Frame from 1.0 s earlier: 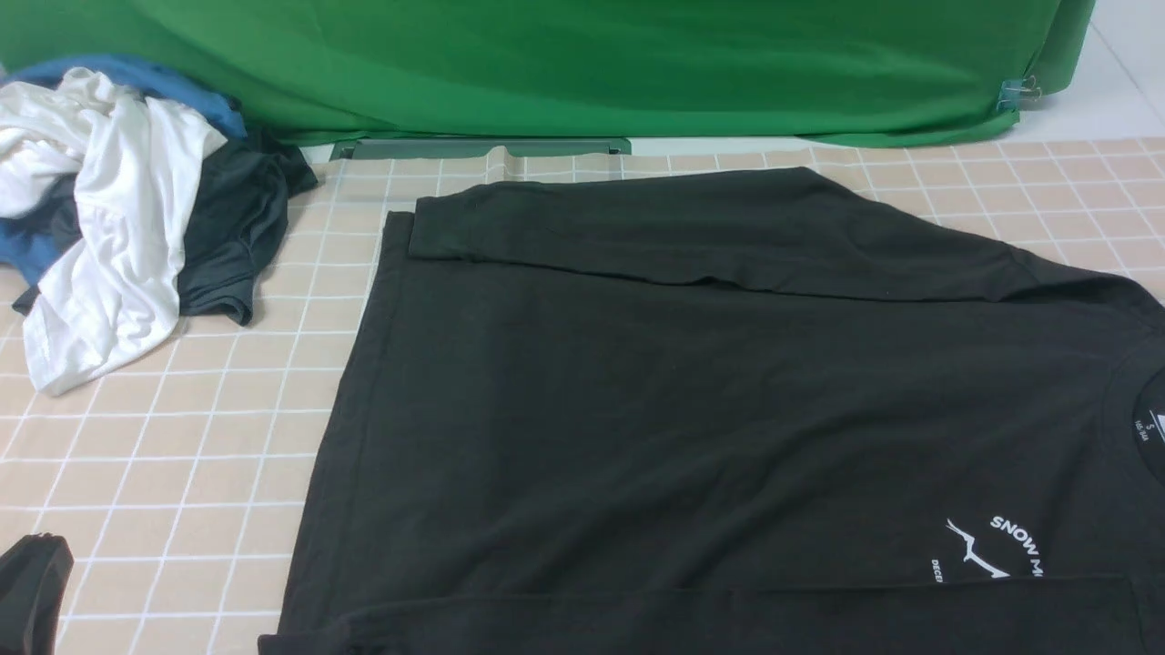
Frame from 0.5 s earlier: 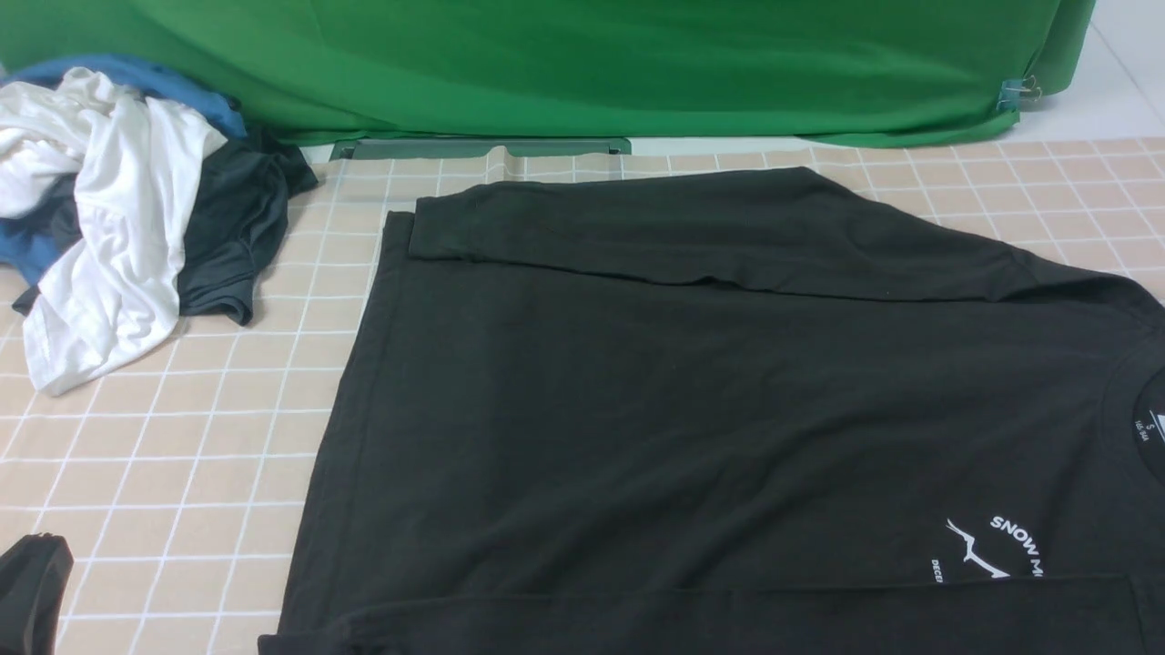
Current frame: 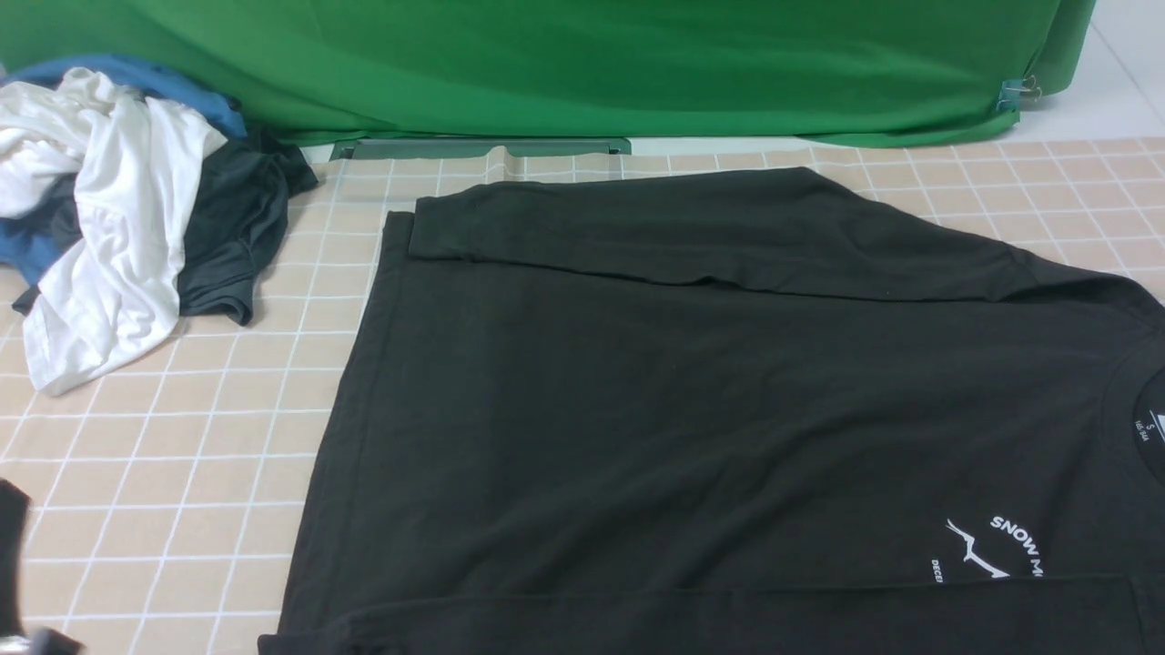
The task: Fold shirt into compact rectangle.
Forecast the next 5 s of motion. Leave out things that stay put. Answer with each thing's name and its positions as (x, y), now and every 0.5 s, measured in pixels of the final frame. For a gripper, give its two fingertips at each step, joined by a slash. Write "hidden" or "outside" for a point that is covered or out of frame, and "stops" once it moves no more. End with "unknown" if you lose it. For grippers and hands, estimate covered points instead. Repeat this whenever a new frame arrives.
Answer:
robot's left gripper: (1, 504)/(6, 504) outside (133, 500)/(137, 499) outside (249, 643)/outside outside (296, 489)/(301, 490) (326, 348)/(332, 350) (345, 332)/(351, 335) (319, 209)/(385, 214) (404, 215)/(456, 213)

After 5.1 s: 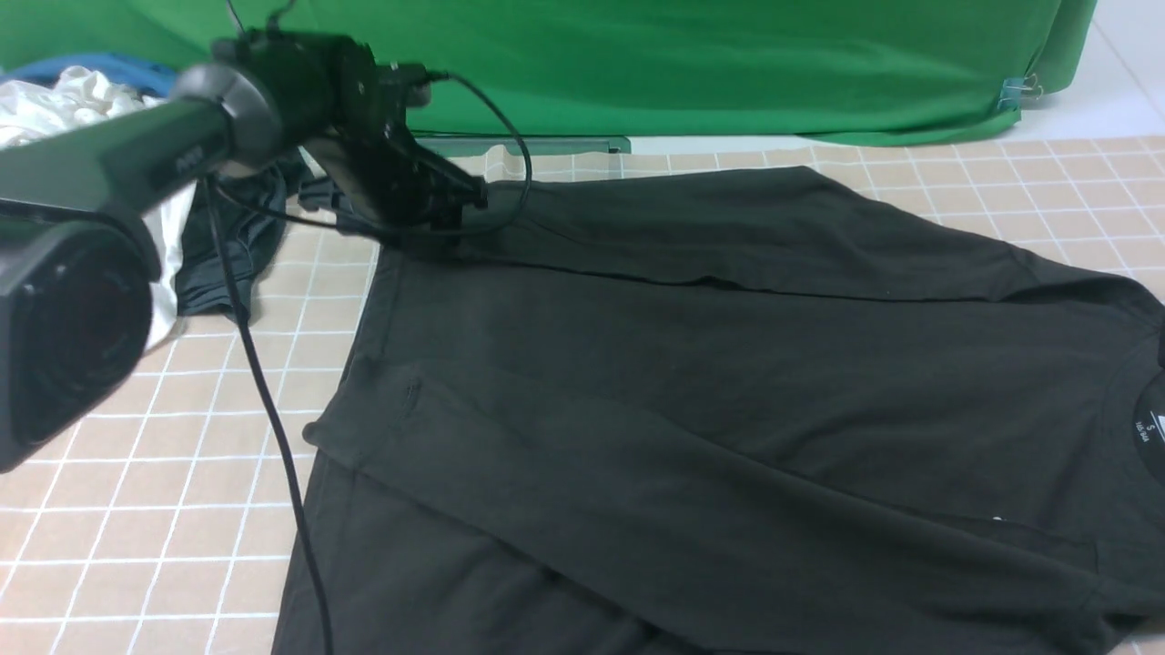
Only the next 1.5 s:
robot's left gripper: (404, 236)/(455, 236) (432, 239)/(458, 241) (421, 195)/(425, 196) (361, 228)/(365, 228)
robot's right gripper: outside outside (1156, 372)/outside (1155, 370)/outside

